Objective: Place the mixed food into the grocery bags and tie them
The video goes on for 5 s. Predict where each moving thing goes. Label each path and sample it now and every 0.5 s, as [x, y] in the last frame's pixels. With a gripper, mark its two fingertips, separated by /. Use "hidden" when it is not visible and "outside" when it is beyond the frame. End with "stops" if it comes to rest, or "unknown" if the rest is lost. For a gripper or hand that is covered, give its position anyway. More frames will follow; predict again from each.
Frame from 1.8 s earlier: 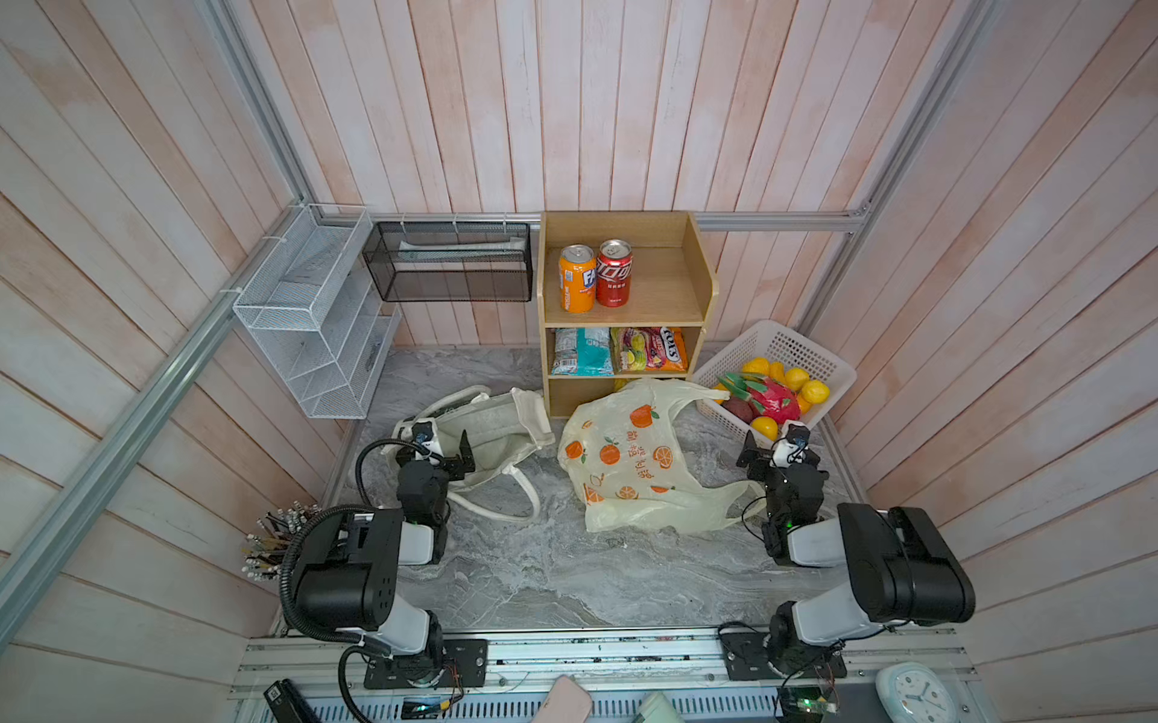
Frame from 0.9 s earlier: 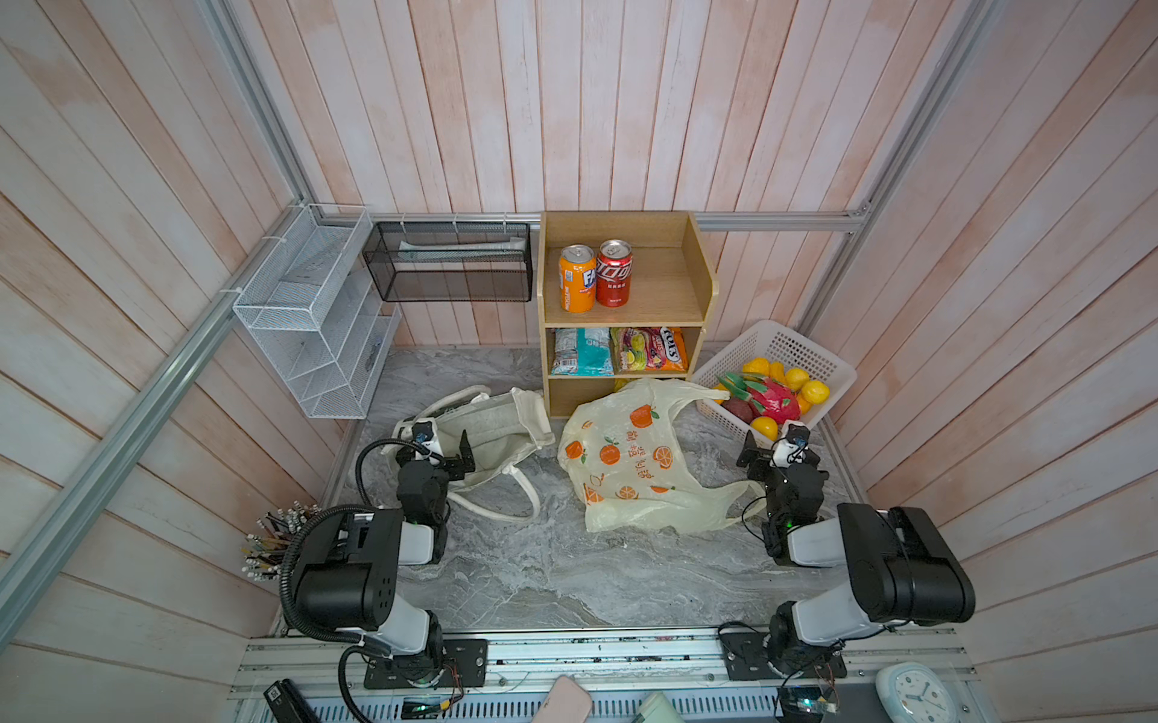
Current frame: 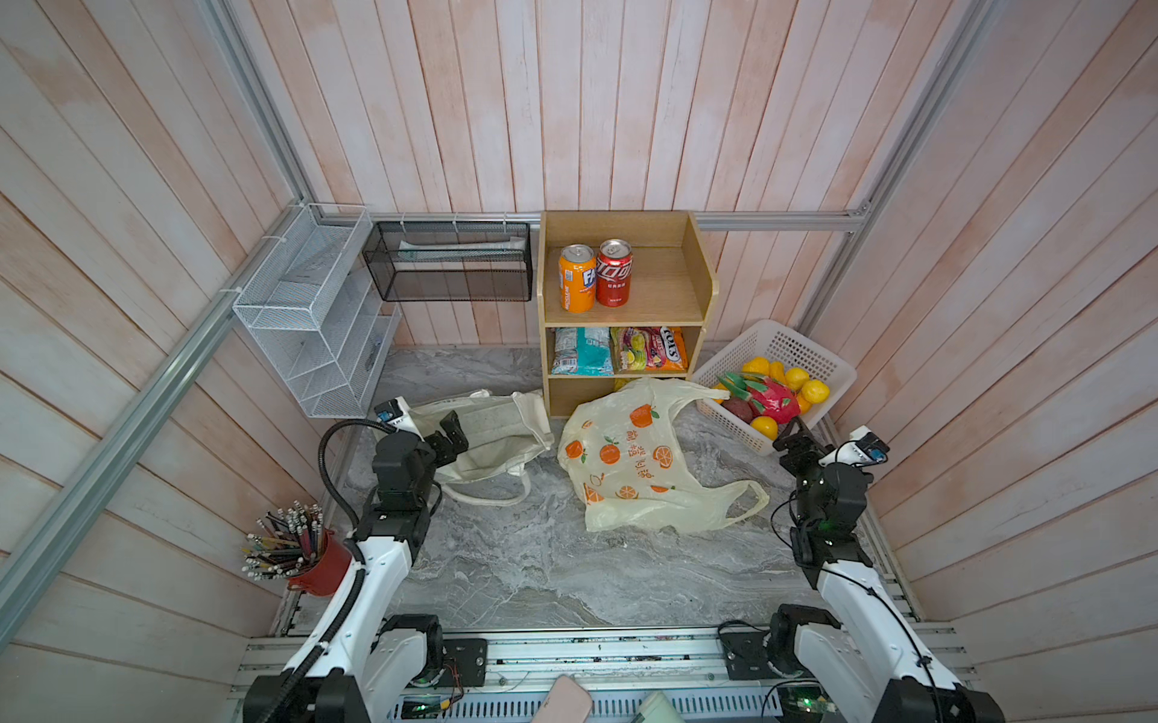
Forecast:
cream canvas tote bag: [478, 443] [478, 443] [478, 443] [478, 443] [478, 443] [483, 443] [519, 428] [513, 443] [508, 451] [514, 435] [524, 427]
orange-print plastic bag: [642, 463] [642, 463] [642, 463] [642, 463] [642, 463] [642, 463] [664, 475] stops
robot's left gripper: [413, 432]/[454, 415] [414, 406]/[461, 390] [422, 379]/[472, 385] [431, 385]/[479, 400] [437, 397]/[482, 411] [469, 408]/[469, 408] [487, 402]/[487, 402] [487, 419]/[487, 418] [487, 418]/[487, 418] [481, 416]/[481, 415] [458, 408]/[481, 394]
robot's right gripper: [796, 418]/[828, 446] [679, 395]/[703, 404] [587, 422]/[611, 429] [543, 430]/[567, 440] [526, 432]/[548, 442] [546, 425]/[547, 425] [566, 366]/[572, 368] [577, 408]/[600, 411] [562, 407]/[586, 408] [555, 394]/[556, 394] [549, 401]/[549, 401]

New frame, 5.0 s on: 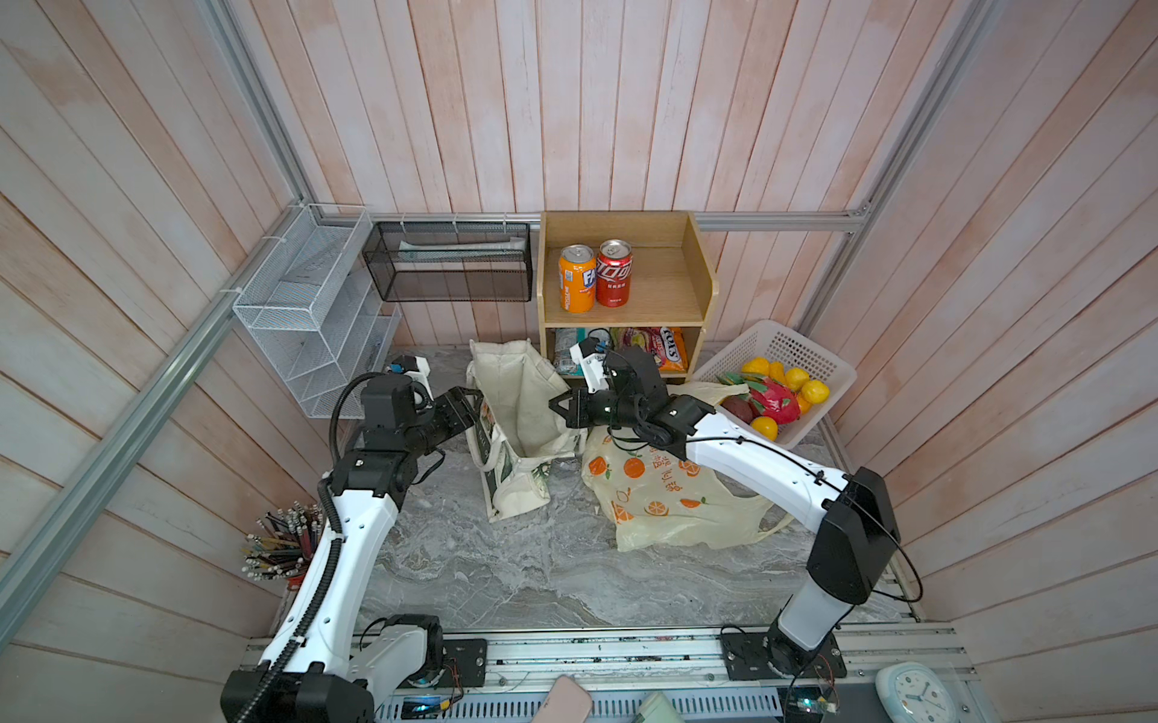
robot's left gripper: [457, 409]/[481, 395] [461, 412]/[488, 396] [478, 412]/[504, 398] [486, 408]/[487, 408] [487, 416]/[487, 416] [490, 417]/[490, 417] stops
robot's right gripper: [549, 403]/[550, 403] [565, 390]/[587, 390] [565, 401]/[585, 401] [560, 420]/[561, 420] [574, 393]/[593, 392] [641, 242]/[673, 244] [614, 267]/[651, 263] [601, 264]/[639, 259] [597, 259]/[635, 253] stops

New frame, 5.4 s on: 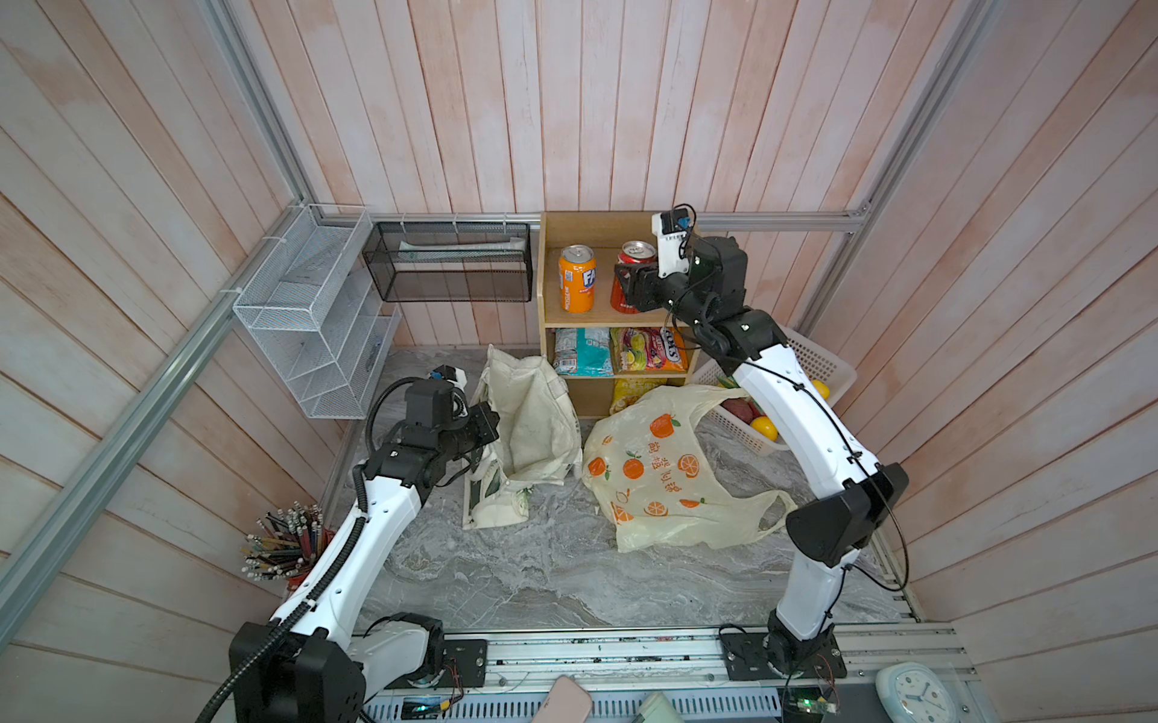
red cola can: [633, 277] [546, 378] [528, 411] [519, 427] [510, 434] [501, 436] [496, 436] stops
robot's left gripper: [498, 418]/[498, 418] [496, 425]/[496, 425] [496, 428]/[497, 427] [497, 427]/[497, 427] [497, 427]/[497, 427] [496, 427]/[496, 426] [489, 427]/[489, 427] [489, 429]/[489, 429] [485, 428]/[485, 428] stops
robot's right gripper: [615, 267]/[644, 260] [529, 374]/[555, 357] [513, 412]/[536, 399] [505, 421]/[527, 412] [492, 422]/[518, 411] [490, 426]/[517, 414] [521, 396]/[547, 384] [633, 363]/[648, 371] [625, 373]/[635, 381] [611, 362]/[621, 370] [604, 360]/[616, 369]

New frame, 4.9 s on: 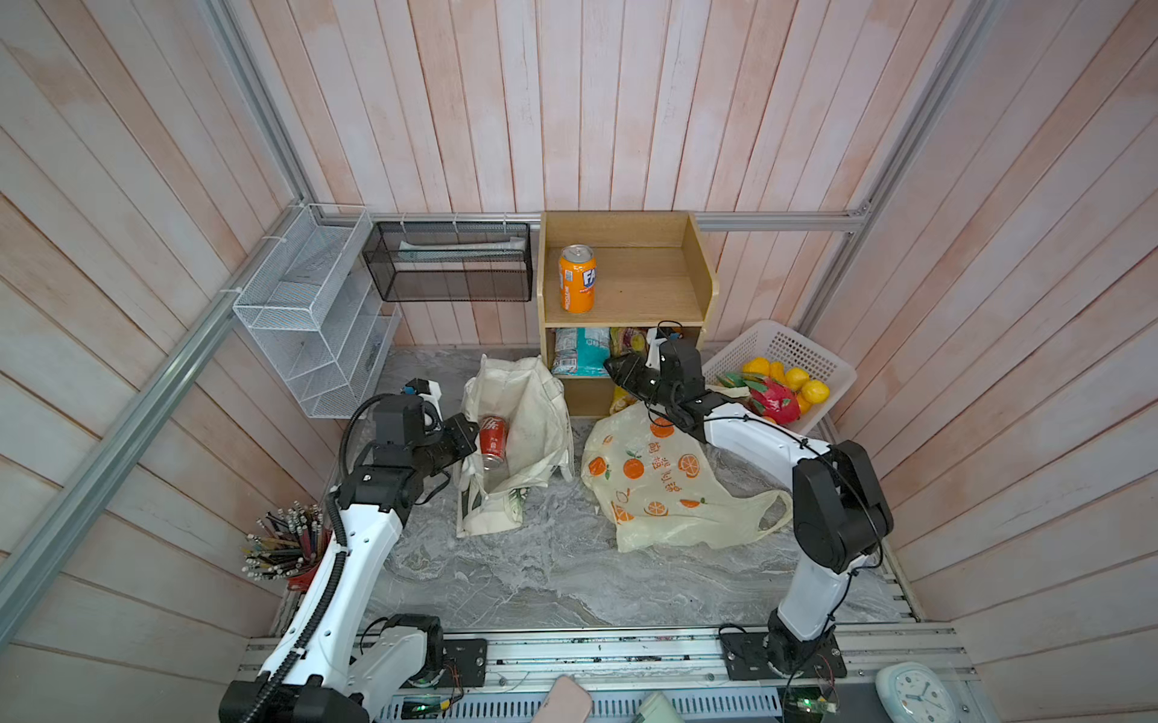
teal snack packet: [581, 351] [581, 351] [581, 352] [587, 362] [597, 386] [550, 396] [511, 426] [505, 458] stops
robot's right gripper: [605, 362]/[617, 371] [597, 361]/[610, 370] [600, 366]/[602, 368] [599, 368]/[600, 369] [599, 357]/[600, 357] [556, 367]/[556, 367] [521, 402]/[521, 402] [502, 450]/[503, 450] [486, 466]/[504, 462] [558, 410]/[578, 408] [564, 432]/[581, 433]

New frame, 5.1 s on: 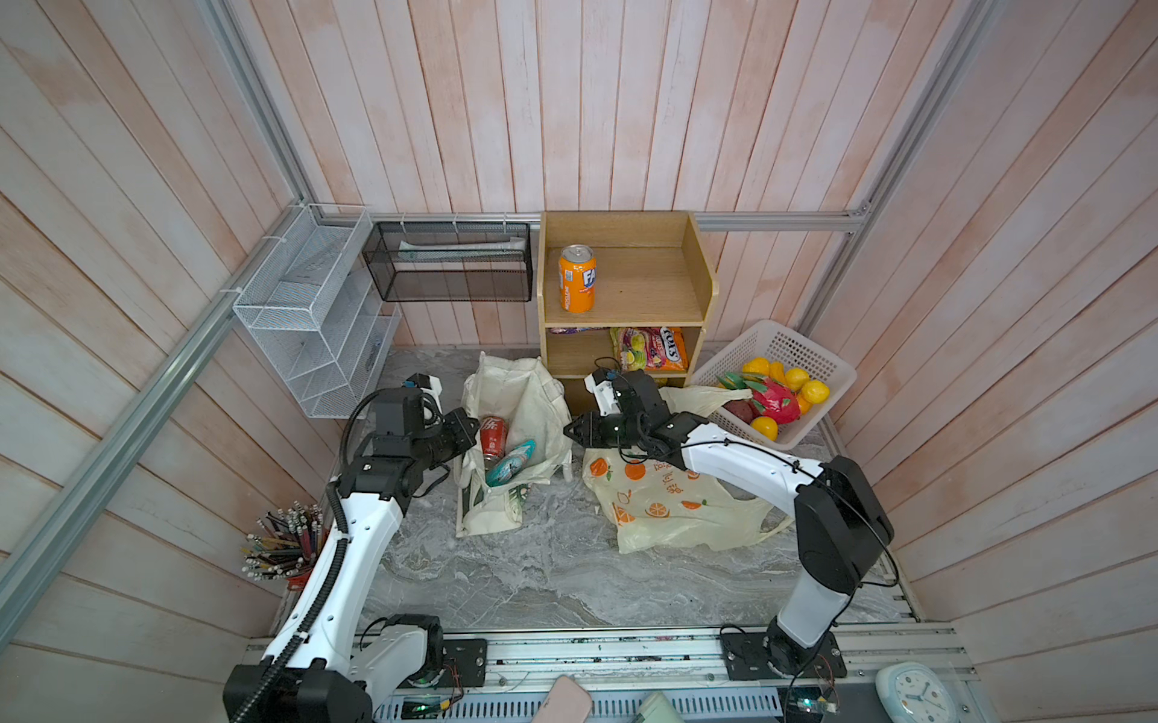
cream canvas tote bag: [514, 443] [516, 439] [525, 446] [521, 455] [523, 457] [527, 458] [536, 460] [546, 463] [557, 466] [571, 468] [579, 468]
red cola can: [492, 439] [514, 440] [536, 448] [530, 453] [535, 454] [536, 454] [536, 458] [537, 461] [540, 463] [547, 465] [550, 465]
teal snack packet: [510, 463] [517, 468] [522, 477] [516, 477] [515, 477] [520, 478] [531, 480] [542, 481] [552, 483] [561, 484] [565, 484]
robot's left gripper: [477, 424]/[478, 424] [476, 414]/[476, 414] [507, 432]/[507, 432] [490, 422]/[508, 413] [474, 408]/[506, 403] [552, 460]/[585, 476] [551, 476]/[569, 485] [576, 465]/[577, 466] [596, 471]/[597, 472] [598, 465]/[613, 475] [516, 405]/[557, 407]
robot's right gripper: [564, 431]/[572, 431] [551, 413]/[552, 413] [538, 438]/[538, 438] [541, 436]/[542, 436] [563, 434]/[564, 434] [566, 433]/[567, 433] [568, 432]/[569, 432] [624, 420]/[640, 425] [719, 437]/[746, 458] [687, 444]/[712, 457] [638, 396]/[665, 401]

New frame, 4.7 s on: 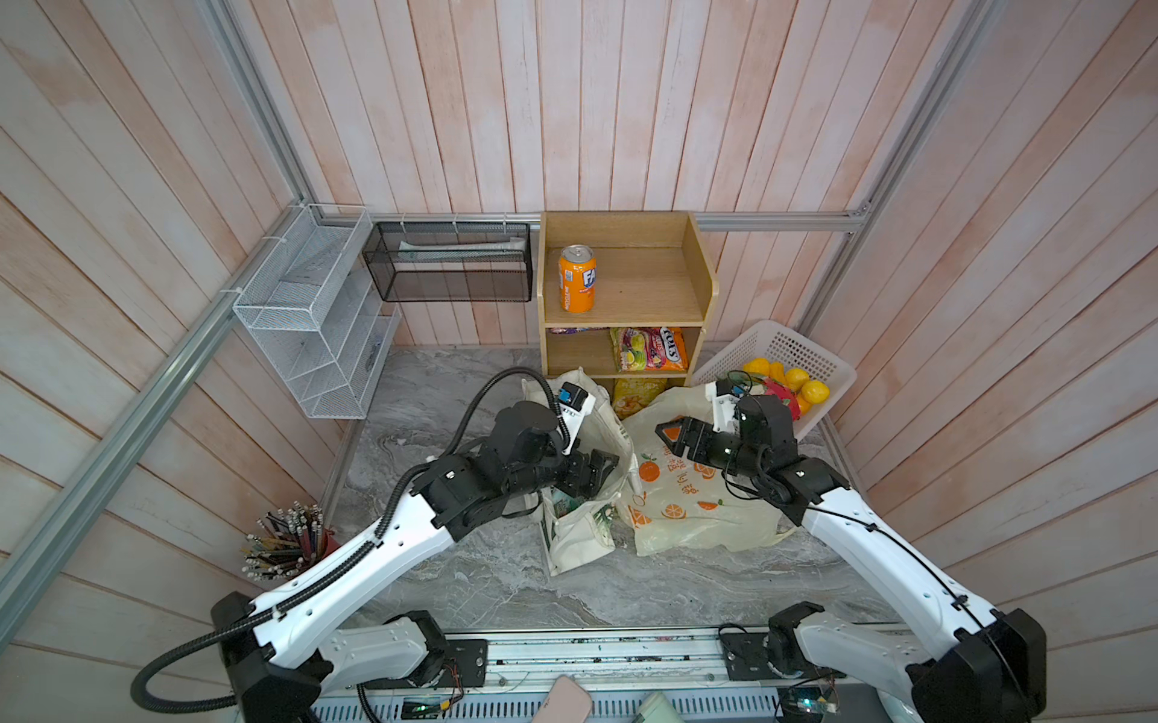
cream canvas tote bag: [579, 468] [579, 468] [570, 466] [495, 455] [454, 453] [434, 452] stops
orange-print plastic bag: [684, 475] [684, 475] [684, 475] [684, 475] [684, 475] [684, 475] [684, 475] [684, 475] [668, 478] [632, 482] [596, 473]
red cola can: [550, 465] [550, 465] [546, 465] [491, 447] [456, 445] [440, 445] stops
teal snack packet: [565, 484] [565, 484] [561, 483] [486, 473] [447, 467] [429, 465] [429, 465] hidden hidden hidden hidden
robot's left gripper: [581, 443]/[616, 461] [512, 422]/[553, 422] [519, 443]/[519, 443] [450, 418]/[450, 418] [399, 414]/[400, 414] [377, 401]/[416, 388] [408, 380]/[451, 367] [506, 419]/[547, 414] [538, 427]/[579, 424] stops
robot's right gripper: [659, 428]/[684, 436] [611, 401]/[640, 402] [600, 411]/[601, 411] [526, 410]/[527, 410] [475, 415]/[475, 415] [492, 411]/[515, 407] [674, 411]/[696, 420] [708, 432]/[731, 445] [698, 449]/[711, 456] [648, 460]/[648, 460] [609, 424]/[610, 425]

